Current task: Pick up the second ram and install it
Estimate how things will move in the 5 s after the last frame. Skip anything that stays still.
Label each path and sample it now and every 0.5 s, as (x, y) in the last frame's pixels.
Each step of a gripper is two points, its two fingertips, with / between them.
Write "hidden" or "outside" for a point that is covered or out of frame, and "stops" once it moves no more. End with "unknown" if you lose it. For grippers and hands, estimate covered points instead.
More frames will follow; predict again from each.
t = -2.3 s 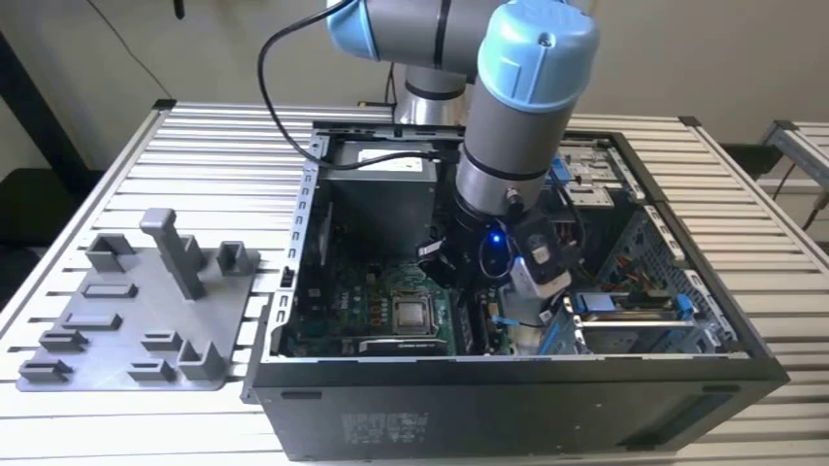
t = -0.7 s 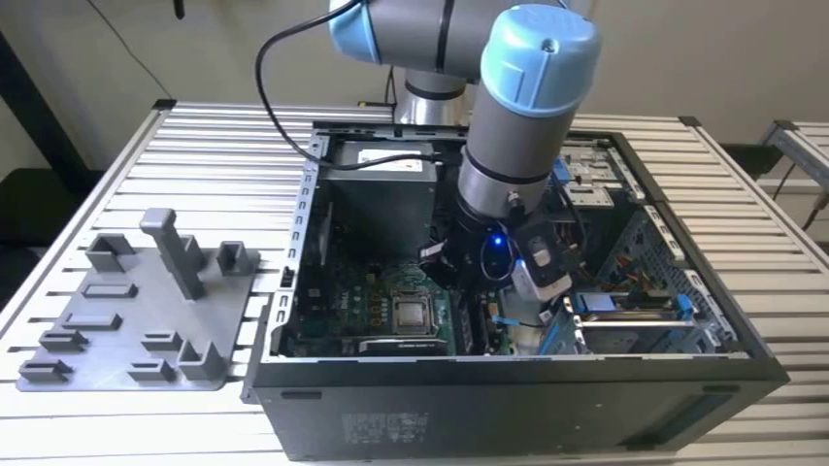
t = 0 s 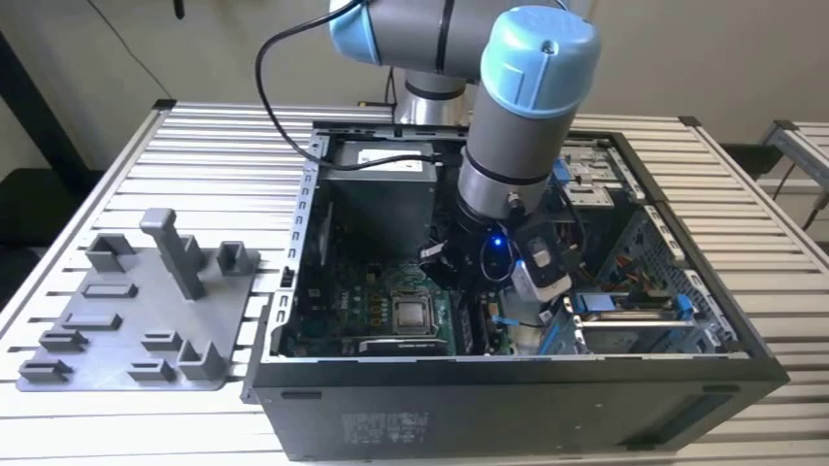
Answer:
gripper: (466, 302)/(463, 302) (466, 302)/(463, 302) (466, 304)/(463, 304) (466, 304)/(463, 304) (469, 304)/(459, 304) (471, 296)/(461, 296) (474, 287)/(463, 287) (474, 285)/(464, 285) (470, 284)/(469, 284) stops

